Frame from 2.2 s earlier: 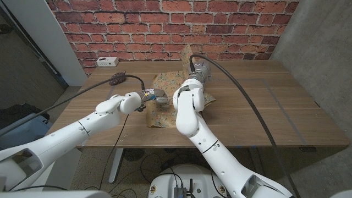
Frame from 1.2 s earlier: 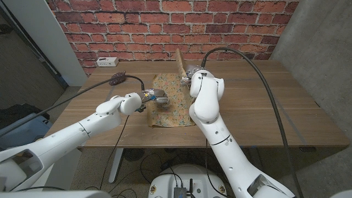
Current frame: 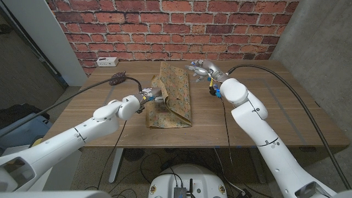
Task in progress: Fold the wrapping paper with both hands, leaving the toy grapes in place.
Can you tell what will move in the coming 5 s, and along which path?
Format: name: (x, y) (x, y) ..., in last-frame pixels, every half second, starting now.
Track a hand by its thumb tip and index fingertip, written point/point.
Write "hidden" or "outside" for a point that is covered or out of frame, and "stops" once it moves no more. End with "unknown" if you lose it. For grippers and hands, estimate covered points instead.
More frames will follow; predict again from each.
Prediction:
left robot hand: (166, 99)/(167, 96) (164, 90)/(162, 87) (162, 80)/(157, 79) (160, 75)/(154, 74) (160, 79)/(159, 77) (161, 90)/(164, 89) (161, 99)/(164, 97) (161, 106)/(162, 104) (159, 111)/(161, 109) stops
right robot hand: (188, 68)/(191, 63) (186, 71)/(186, 63) (183, 75)/(182, 64) (183, 75)/(182, 63) (185, 74)/(185, 62) (187, 73)/(185, 63) (187, 74)/(184, 65) (187, 76)/(183, 67) (185, 76)/(181, 70) (184, 78)/(182, 74) (184, 82)/(184, 78)

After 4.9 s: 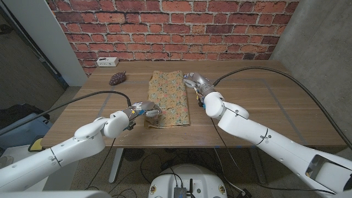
floral wrapping paper: (167, 100) (168, 99) (170, 98) (171, 97) (171, 97) (172, 97) (172, 97) (174, 99) stops
right robot hand: (184, 81)/(184, 77) (184, 89)/(185, 83) (187, 96)/(189, 89) (187, 104)/(187, 96) (186, 107)/(186, 100) (184, 111)/(184, 103) (184, 108)/(183, 101) (182, 97)/(184, 89) (186, 93)/(187, 87) (188, 95)/(188, 90) (190, 98)/(188, 92)

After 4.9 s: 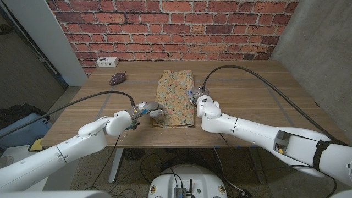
left robot hand: (163, 112)/(166, 111) (163, 112)/(167, 111) (164, 112)/(168, 112) (165, 113)/(169, 113) (165, 114)/(169, 114) (165, 114)/(168, 114) (165, 115)/(168, 114) (165, 115)/(168, 115) (165, 116)/(169, 115) (165, 114)/(169, 112) (165, 106)/(167, 101)
right robot hand: (190, 98)/(188, 92) (190, 98)/(189, 92) (189, 93)/(189, 88) (189, 86)/(190, 79) (191, 84)/(192, 78) (191, 87)/(191, 81) (190, 89)/(191, 83) (190, 89)/(191, 83) (192, 88)/(191, 83) (191, 82)/(192, 78) (193, 77)/(195, 72)

